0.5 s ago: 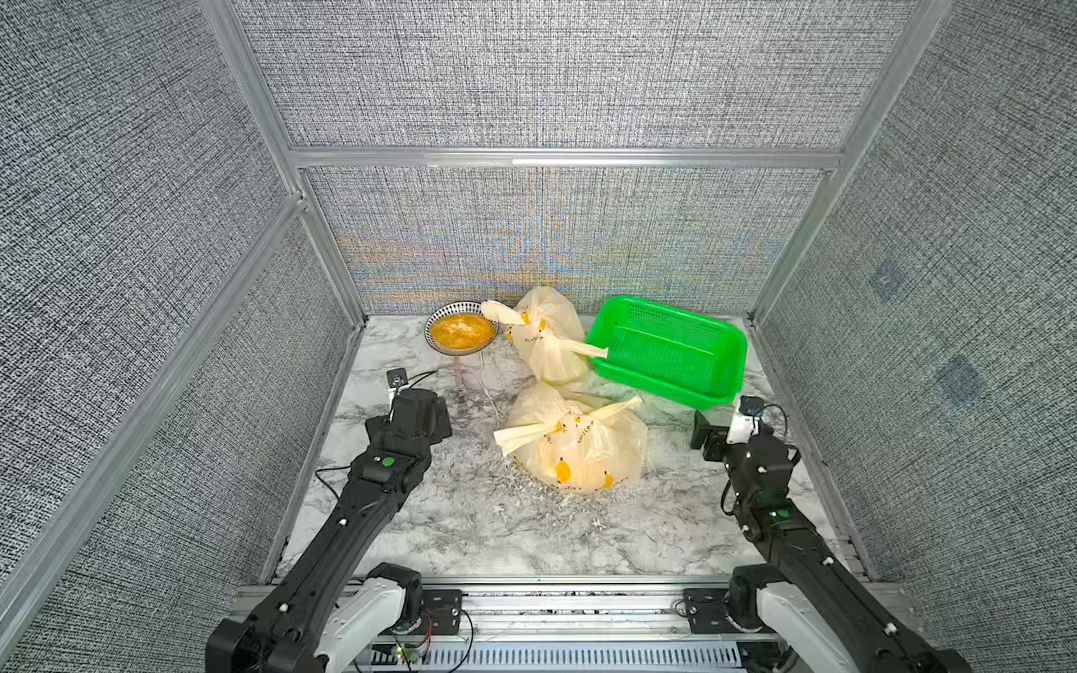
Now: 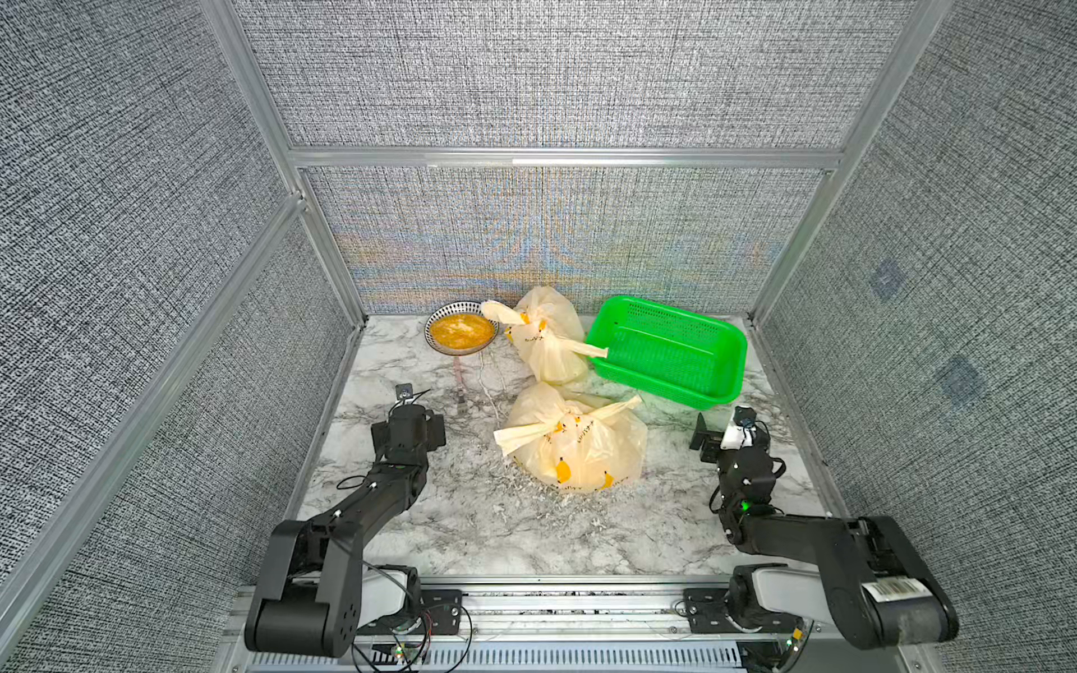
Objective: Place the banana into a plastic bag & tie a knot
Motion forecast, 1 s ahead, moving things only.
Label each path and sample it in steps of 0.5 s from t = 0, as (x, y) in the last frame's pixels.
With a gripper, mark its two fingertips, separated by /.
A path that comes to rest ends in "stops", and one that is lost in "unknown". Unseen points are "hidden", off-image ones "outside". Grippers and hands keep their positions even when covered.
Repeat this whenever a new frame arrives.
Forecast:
robot's left gripper: (387, 424)/(430, 418) (403, 407)/(444, 406) (405, 404)/(446, 404)
robot's right gripper: (701, 415)/(744, 421) (689, 399)/(731, 400) (686, 403)/(727, 403)

